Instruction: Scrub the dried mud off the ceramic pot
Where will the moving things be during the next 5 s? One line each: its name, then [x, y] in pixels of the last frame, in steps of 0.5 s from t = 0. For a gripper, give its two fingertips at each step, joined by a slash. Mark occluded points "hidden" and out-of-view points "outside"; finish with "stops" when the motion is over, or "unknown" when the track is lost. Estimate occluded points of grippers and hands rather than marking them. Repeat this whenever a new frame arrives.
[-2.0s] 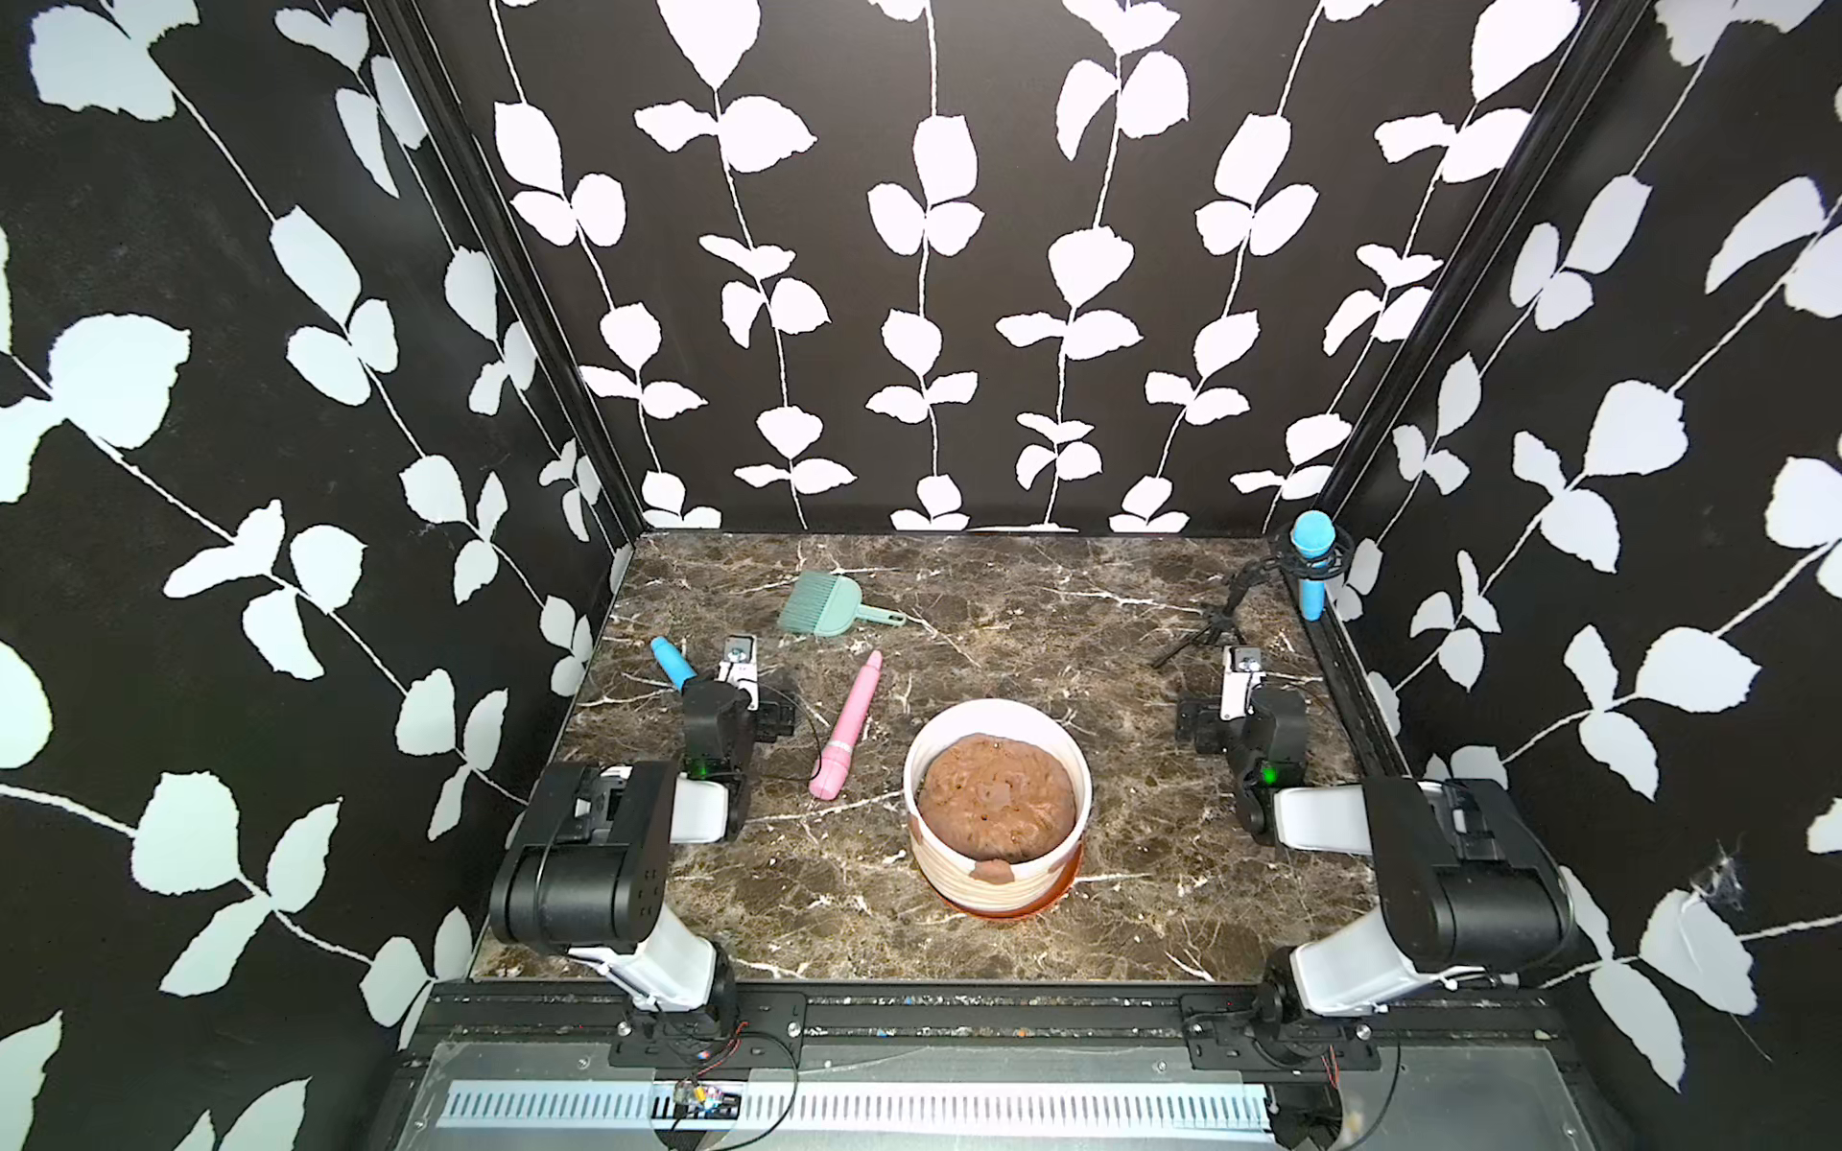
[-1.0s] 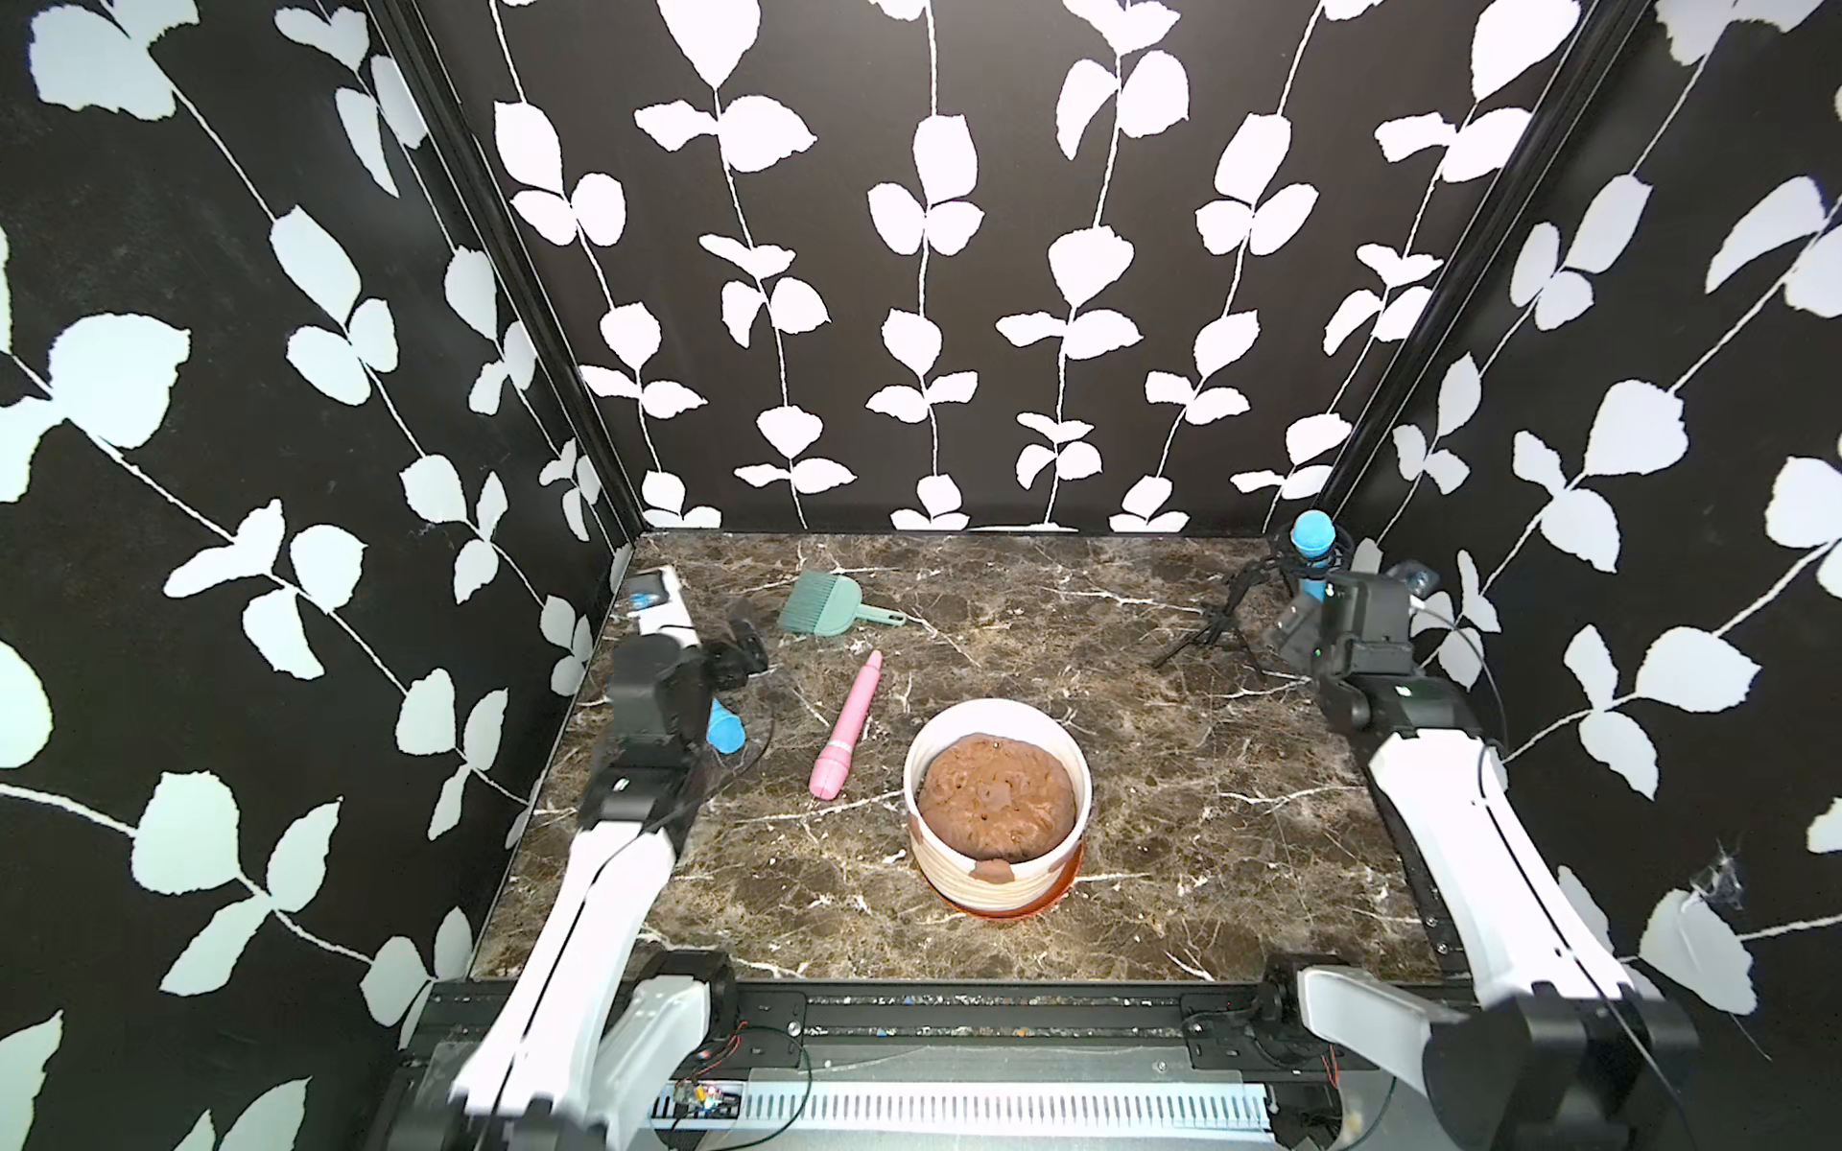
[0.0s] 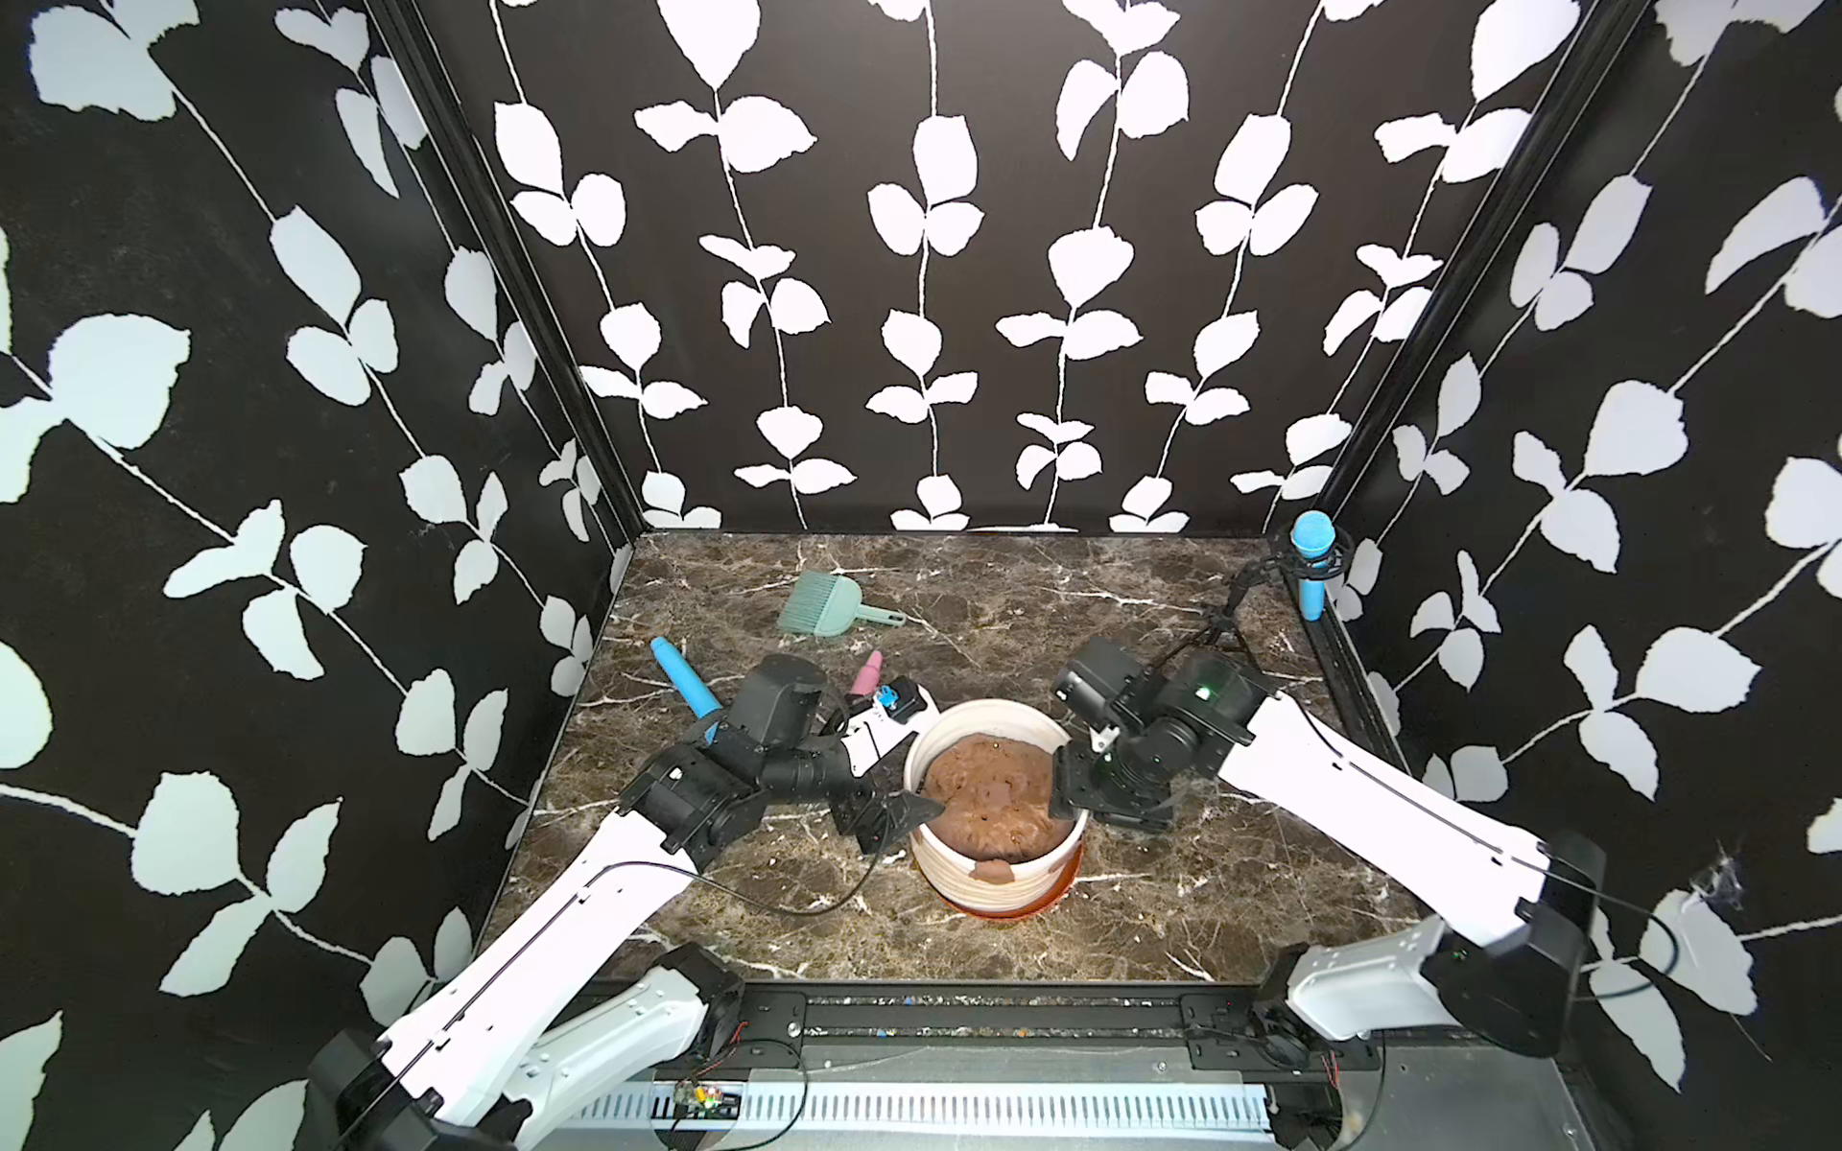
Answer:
cream ceramic pot with soil and saucer: [996, 806] [994, 803] [990, 800] [994, 748] [974, 670] stops
left gripper: [941, 806]/[927, 777] [857, 745]/[868, 750] [751, 685]/[806, 685] [747, 683]/[803, 683] [743, 677]/[803, 677] [780, 627]/[831, 629] [821, 620]/[862, 615] [814, 641]/[854, 635] [801, 671]/[844, 657] [850, 609]/[882, 597] [838, 633]/[875, 619]
right gripper: [1056, 811]/[1068, 783] [1055, 786]/[1080, 784] [1048, 768]/[1074, 768] [1055, 712]/[1080, 712] [1027, 641]/[1052, 641] [1054, 625]/[1079, 613] [1109, 683]/[1125, 661] [1112, 683]/[1126, 658] [1108, 680]/[1122, 657] [1120, 673]/[1134, 647] [1120, 670]/[1134, 647]

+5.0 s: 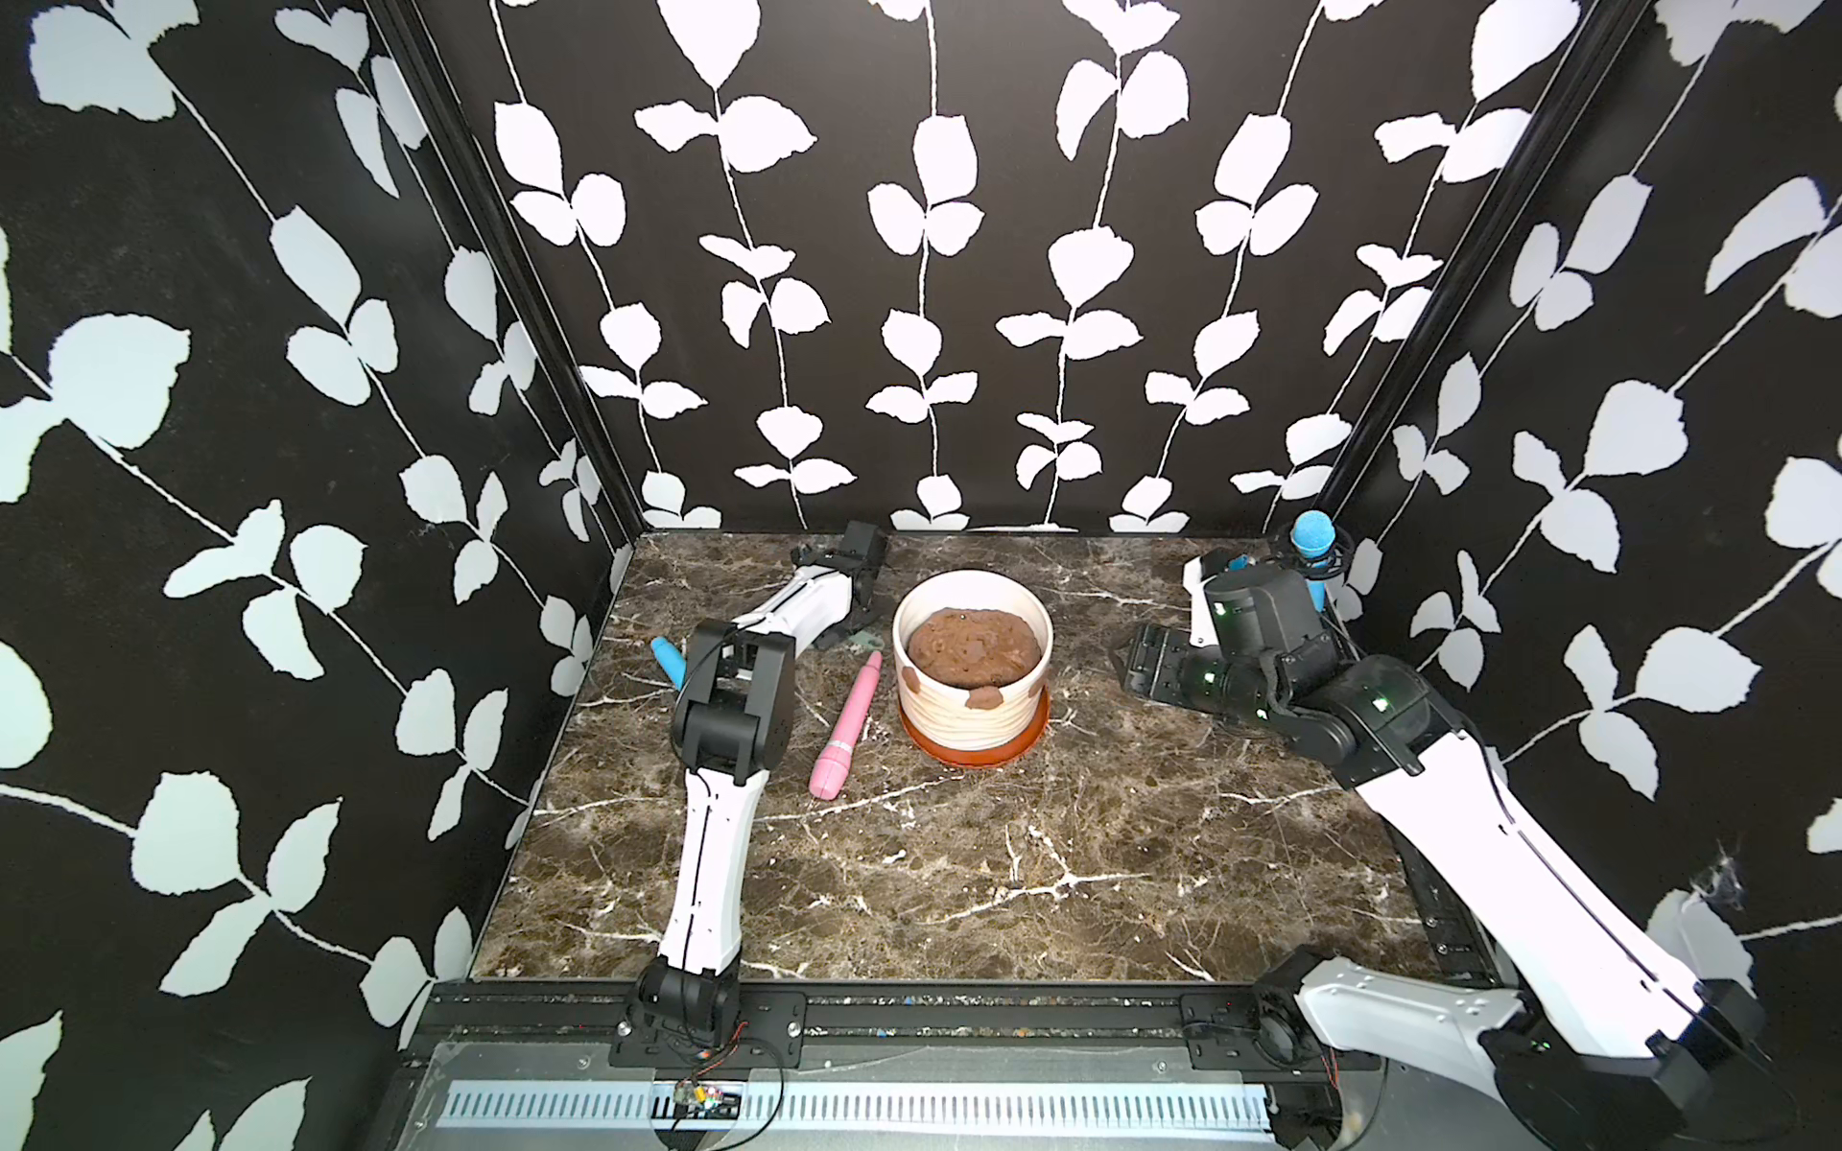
mint green brush: [815, 619] [797, 653] [800, 665] [800, 665] [799, 661] [797, 653] [797, 613] [906, 590] [959, 590] [970, 585] [979, 590]
left gripper: [838, 633]/[875, 619] [806, 688]/[849, 670] [812, 693]/[861, 673] [818, 715]/[865, 684] [817, 716]/[860, 682] [811, 705]/[850, 672] [806, 662]/[826, 653] [900, 666]/[912, 654] [953, 673]/[962, 656] [960, 676]/[968, 661] [980, 704]/[986, 680]
right gripper: [1120, 670]/[1134, 647] [1117, 670]/[1131, 647] [1114, 676]/[1125, 653] [1082, 683]/[1095, 660] [1062, 686]/[1077, 664] [1049, 687]/[1063, 667] [1030, 673]/[1042, 656] [972, 634]/[987, 622] [945, 634]/[962, 620] [956, 608]/[970, 599] [965, 611]/[976, 602]

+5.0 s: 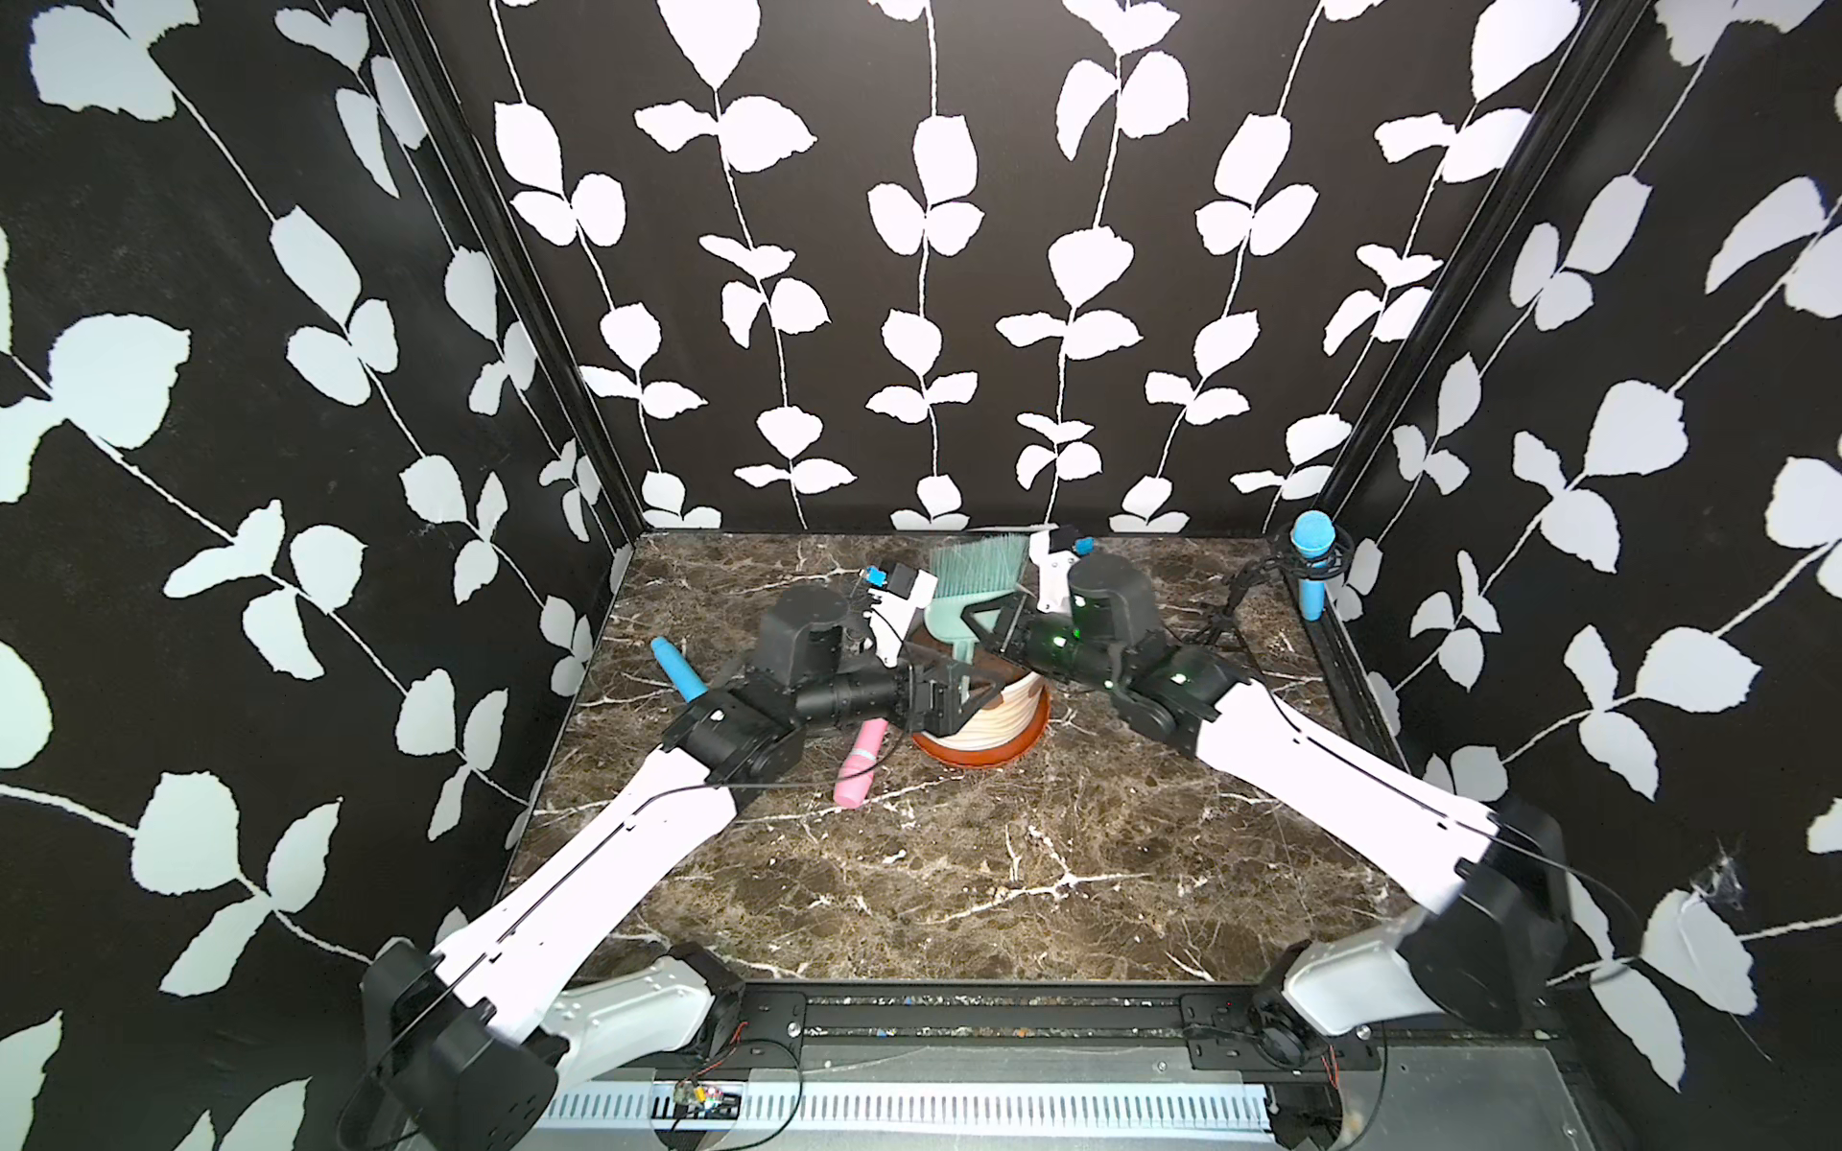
mint green brush: [976, 593] [1016, 564] [1001, 569] [993, 548] [953, 503] [953, 501] [953, 506] [950, 504] [972, 509] [1048, 546] [1115, 633]
left gripper: [978, 708]/[987, 685] [990, 658]/[974, 625] [976, 625]/[965, 605] [966, 589]/[957, 580] [941, 547]/[933, 538] [944, 549]/[935, 541] [947, 552]/[938, 544] [944, 552]/[936, 544] [944, 571]/[937, 562] [935, 597]/[924, 588] [914, 667]/[897, 652]
right gripper: [961, 613]/[973, 604] [1008, 587]/[1017, 579] [1007, 607]/[1016, 598] [1022, 620]/[1030, 612] [1002, 621]/[1014, 616] [1004, 557]/[1018, 551] [976, 573]/[993, 567] [973, 575]/[990, 570] [1000, 577]/[1015, 571] [1082, 607]/[1096, 601] [1153, 677]/[1167, 670]

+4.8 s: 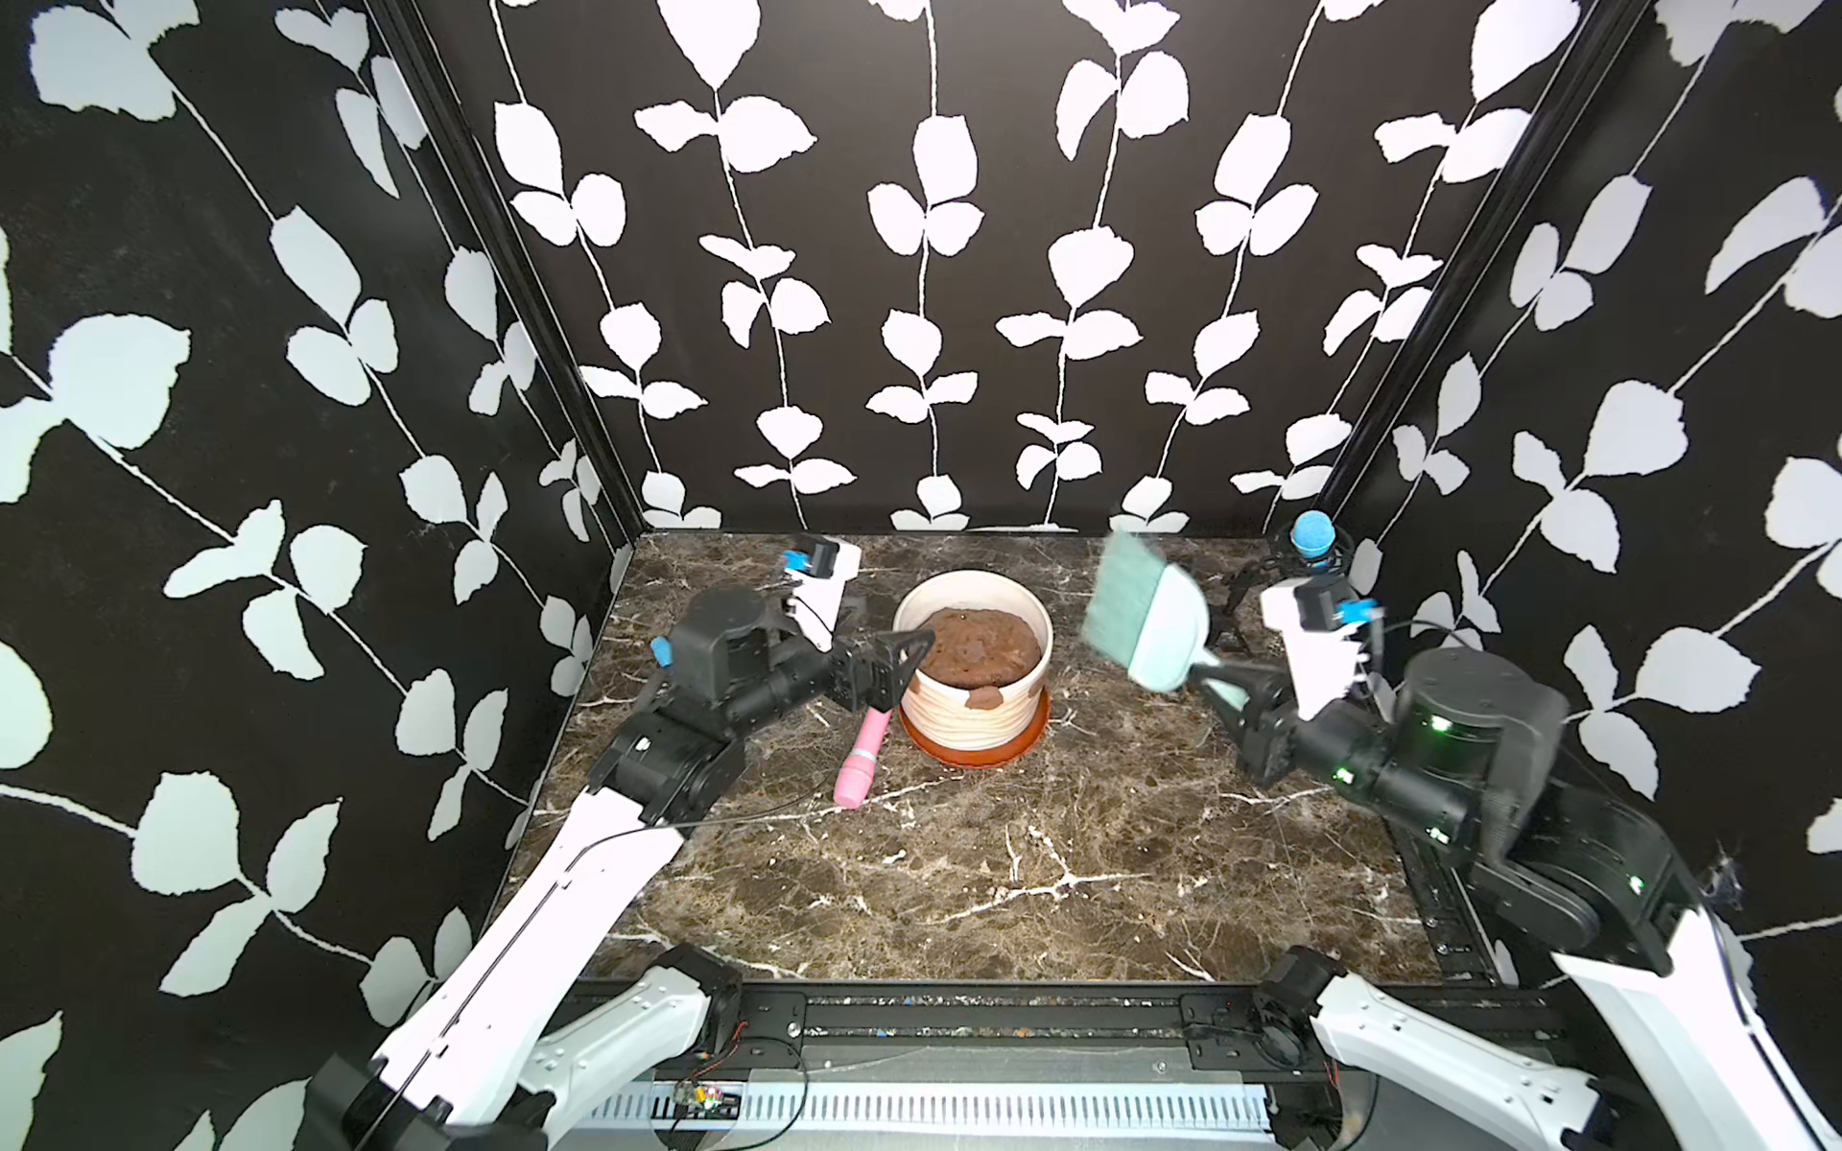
mint green brush: [1151, 619] [1042, 662] [970, 674] [978, 689] [993, 738] [1076, 656] [1052, 681] [1072, 674] [1098, 687] [1107, 683] [1074, 652]
left gripper: [935, 639]/[918, 630] [872, 722]/[855, 696] [835, 702]/[794, 685] [835, 702]/[794, 685] [835, 702]/[794, 685] [865, 715]/[837, 690] [881, 716]/[864, 691] [884, 716]/[870, 691] stops
right gripper: [1189, 673]/[1203, 668] [1082, 685]/[1094, 676] [1019, 691]/[1025, 679] [1027, 696]/[1030, 684] [1045, 741]/[1048, 730] [1107, 693]/[1118, 684] [1080, 710]/[1089, 699] [1098, 706]/[1110, 694] [1120, 719]/[1132, 709] [1132, 716]/[1144, 707] [1114, 688]/[1125, 679]

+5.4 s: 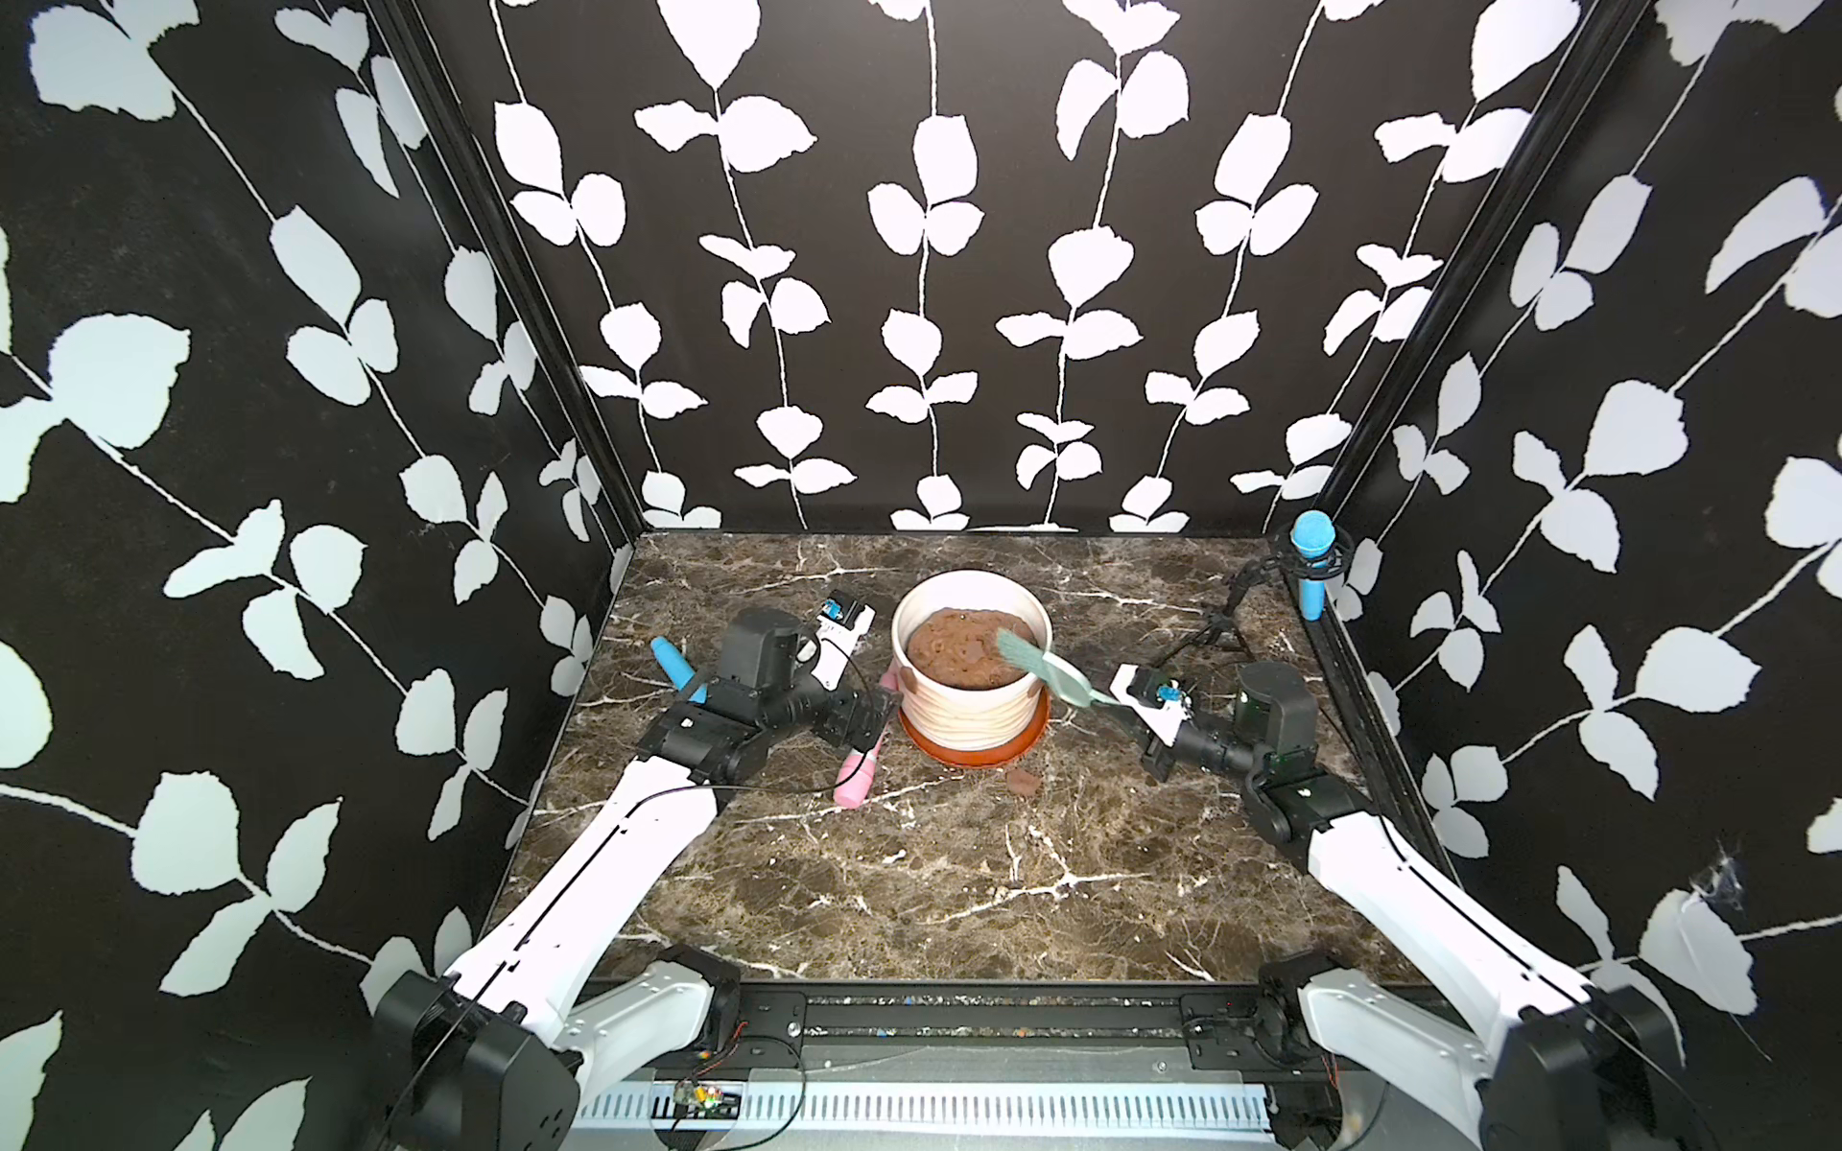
mint green brush: [1050, 673] [1049, 716] [1049, 758] [1092, 734] [1154, 639] [1141, 666] [1137, 666] [1157, 668] [1179, 683] [1146, 730] [1081, 694]
left gripper: [892, 714]/[884, 688] [895, 706]/[882, 688] [898, 699]/[881, 688] [919, 708]/[898, 695] [973, 728]/[946, 707] [968, 716]/[957, 688] [1000, 709]/[988, 683] [1040, 696]/[1022, 672] [1071, 658]/[1050, 645] [1083, 631]/[1060, 623] [972, 642]/[968, 612]
right gripper: [1097, 705]/[1105, 696] [1103, 738]/[1108, 728] [1110, 769]/[1112, 758] [1141, 755]/[1146, 744] [1180, 686]/[1191, 677] [1168, 706]/[1179, 698] [1166, 708]/[1178, 699] [1182, 713]/[1194, 704] [1204, 729]/[1216, 721] [1193, 764]/[1200, 754] [1138, 710]/[1142, 698]

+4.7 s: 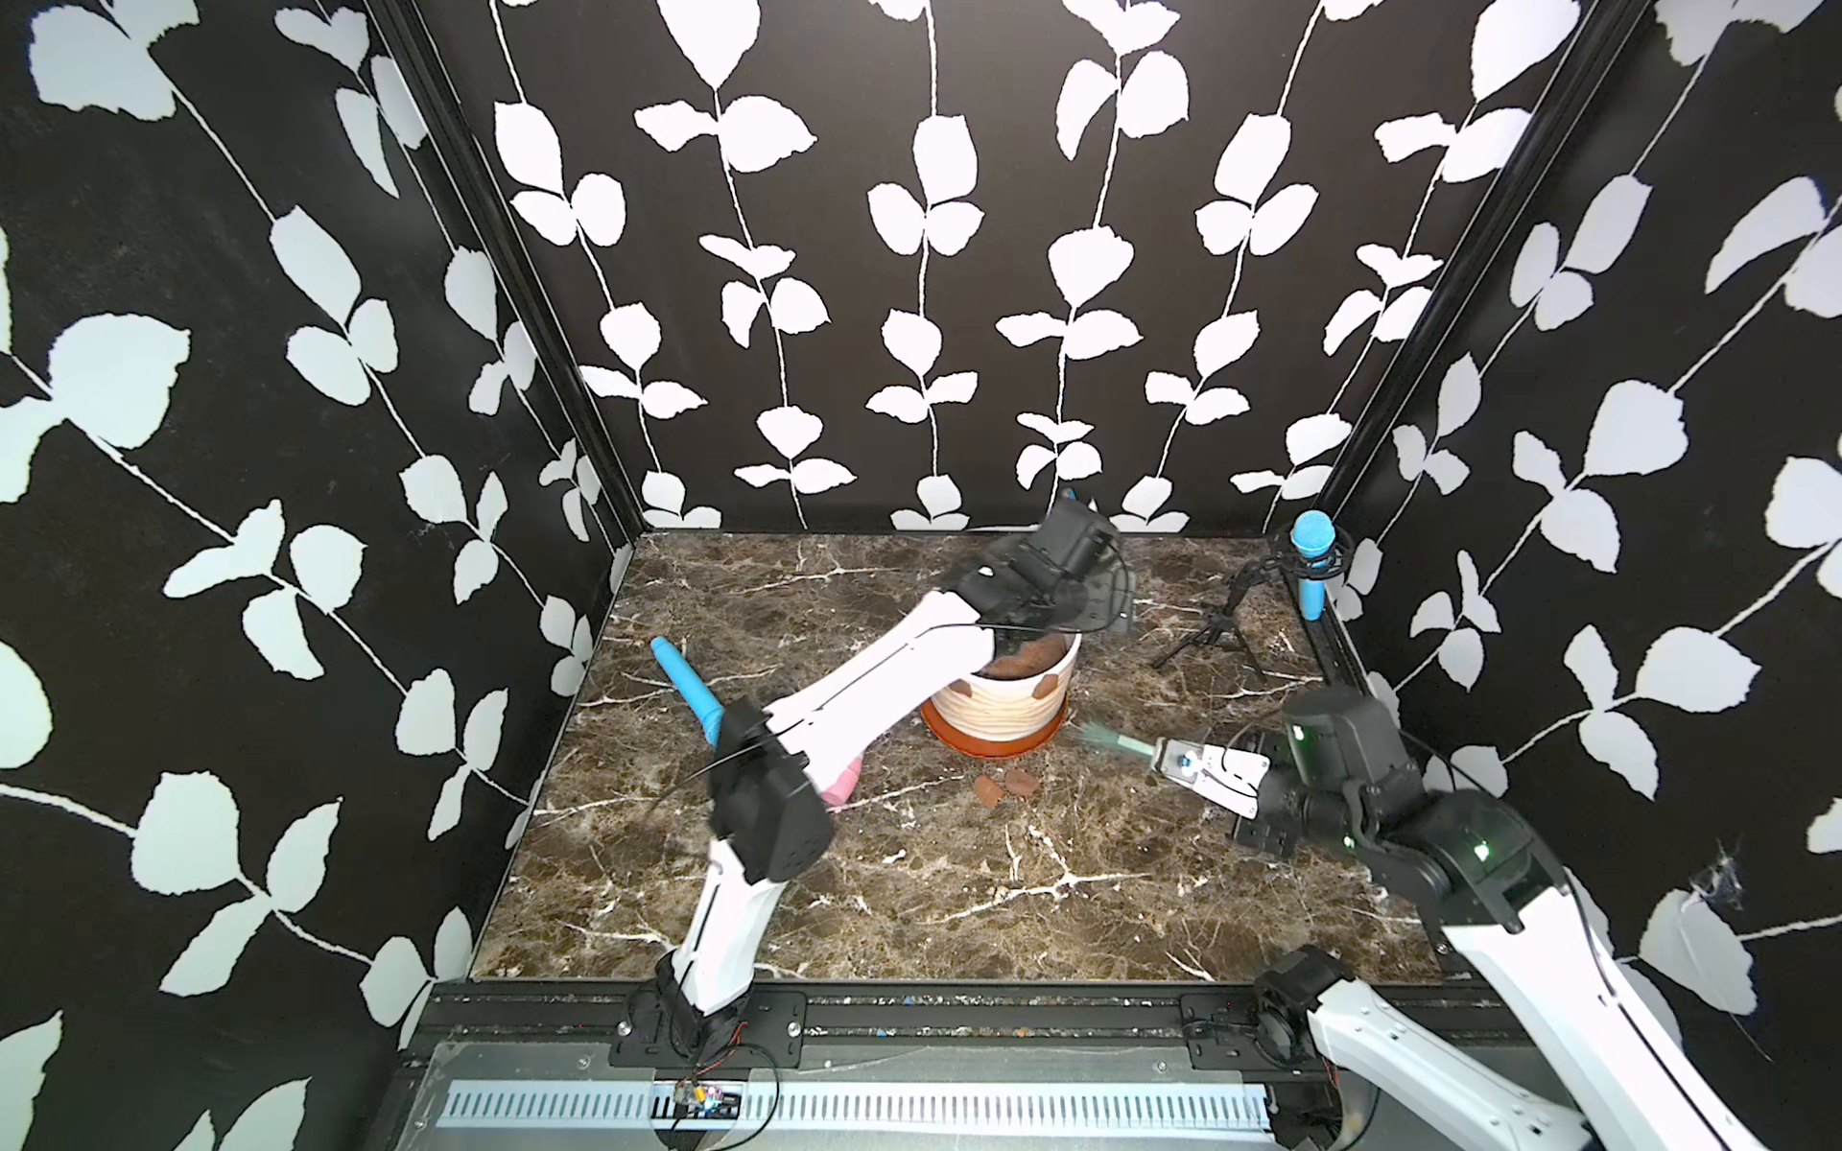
mint green brush: [1131, 748] [1056, 668] [1033, 682] [1039, 659] [1071, 731] [1012, 688] [953, 645] [913, 636] [926, 677] [969, 706] [978, 676]
left gripper: [1085, 624]/[1062, 616] [915, 650]/[921, 610] [858, 691]/[820, 673] [861, 688]/[823, 670] [869, 699]/[840, 676] [855, 687]/[818, 670] [840, 675]/[796, 663] [832, 668]/[783, 659] [825, 667]/[776, 658] [809, 665]/[760, 656] [809, 665]/[760, 656]
right gripper: [1186, 777]/[1192, 765] [1114, 676]/[1117, 665] [1091, 673]/[1088, 662] [1094, 645]/[1088, 633] [1128, 722]/[1125, 711] [1057, 698]/[1060, 688] [987, 674]/[995, 664] [939, 675]/[951, 666] [953, 714]/[965, 705] [1000, 742]/[1011, 733] [1007, 719]/[1019, 711]

